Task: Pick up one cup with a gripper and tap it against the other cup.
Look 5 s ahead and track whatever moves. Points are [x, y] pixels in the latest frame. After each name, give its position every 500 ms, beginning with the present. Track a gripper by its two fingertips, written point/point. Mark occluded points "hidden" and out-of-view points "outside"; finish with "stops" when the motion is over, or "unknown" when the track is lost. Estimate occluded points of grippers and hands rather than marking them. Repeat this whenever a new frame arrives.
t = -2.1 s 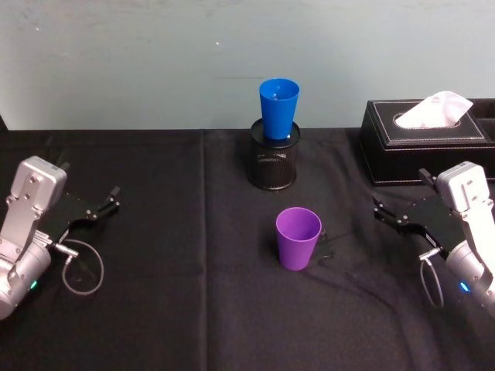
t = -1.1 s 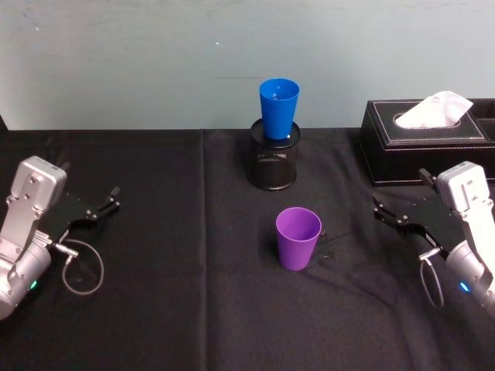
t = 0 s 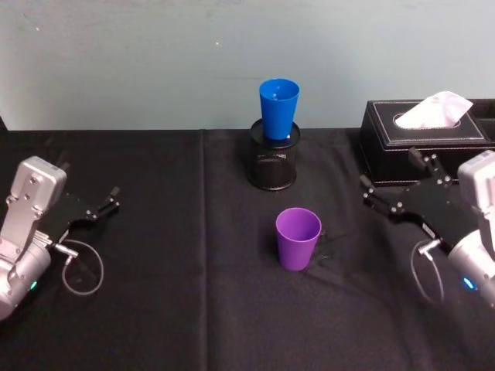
purple cup: [298, 237] [298, 237] [298, 237] [298, 237] [298, 237] [297, 236] [297, 235] [296, 229] [292, 199] [295, 169] [295, 167]
robot's right gripper: [363, 181]/[409, 154] [329, 239]/[366, 208] [308, 262]/[342, 230] [292, 257]/[326, 227] [283, 245]/[316, 217] [273, 237]/[305, 209] [274, 236]/[304, 210] [276, 231]/[300, 209] [267, 199]/[292, 174] [272, 165]/[299, 142] [272, 166]/[298, 142]

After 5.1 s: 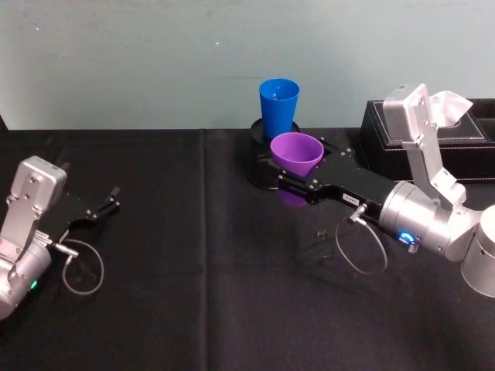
purple cup: [295, 167] [295, 167] [295, 167] [295, 167] [295, 167] [294, 165] [291, 158] [283, 145] [278, 135] [277, 128] [276, 124]
robot's right gripper: [272, 166]/[298, 142] [272, 166]/[298, 142] [272, 166]/[298, 143] [272, 166]/[298, 143] [272, 166]/[298, 143] [270, 168]/[296, 145] [268, 155]/[294, 135] [262, 140]/[287, 122] [258, 132]/[283, 115] [257, 120]/[281, 104] [258, 113]/[283, 97]

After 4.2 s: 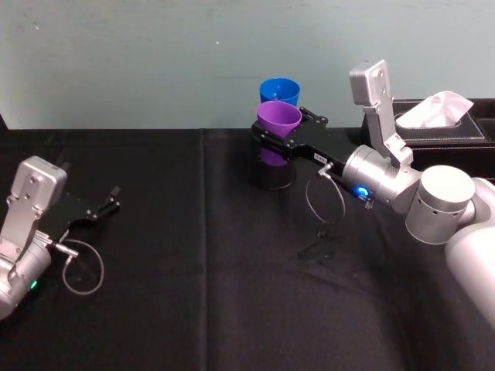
purple cup: [277, 131] [277, 127] [276, 122] [276, 117] stops
robot's right gripper: [257, 127]/[281, 110] [258, 116]/[282, 99] stops

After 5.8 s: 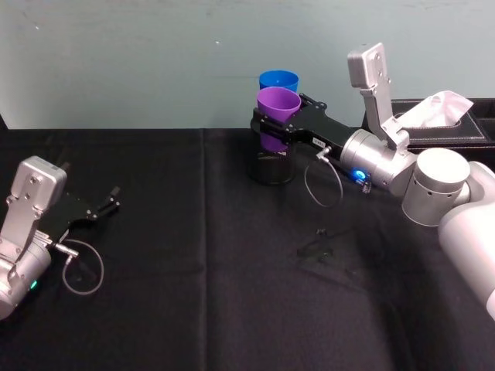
purple cup: [276, 117] [283, 143] [291, 169] [299, 196] [304, 220] [302, 231] [300, 234] stops
robot's right gripper: [257, 113]/[281, 97] [254, 130]/[278, 112] [262, 142]/[286, 122] [276, 196]/[299, 173] [285, 222]/[308, 199] [281, 231]/[304, 209] [278, 233]/[307, 205] [276, 221]/[308, 189] [316, 172]/[358, 149] [345, 183]/[390, 168] [345, 184]/[390, 169]

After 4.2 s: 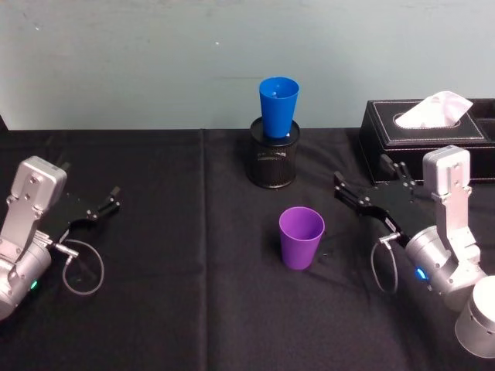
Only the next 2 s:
robot's right gripper: [339, 177]/[383, 160] [345, 184]/[390, 169] stops

